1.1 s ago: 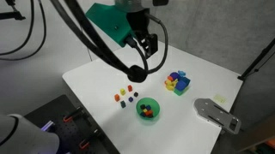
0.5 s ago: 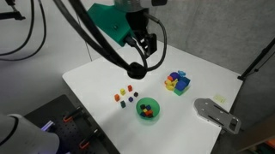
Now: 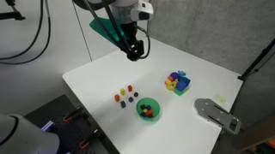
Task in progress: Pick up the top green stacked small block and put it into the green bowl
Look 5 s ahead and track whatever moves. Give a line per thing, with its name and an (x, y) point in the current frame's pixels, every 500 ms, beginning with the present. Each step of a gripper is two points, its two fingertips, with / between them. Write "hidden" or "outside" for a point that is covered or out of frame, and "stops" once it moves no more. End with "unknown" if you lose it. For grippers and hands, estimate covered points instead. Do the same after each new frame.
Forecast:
small dark green block: (123, 103) (123, 103) hidden hidden hidden hidden (126, 101) (134, 98) (145, 95) (145, 102) (146, 109)
gripper: (136, 61)/(123, 51) (132, 75)/(122, 67) (128, 94)/(119, 85) (126, 104)/(119, 94) (125, 108)/(118, 100) (126, 107)/(120, 100) (127, 104)/(125, 102) (132, 98)/(130, 96) (145, 96)/(143, 93) (153, 103)/(149, 98) (150, 97)/(142, 88)

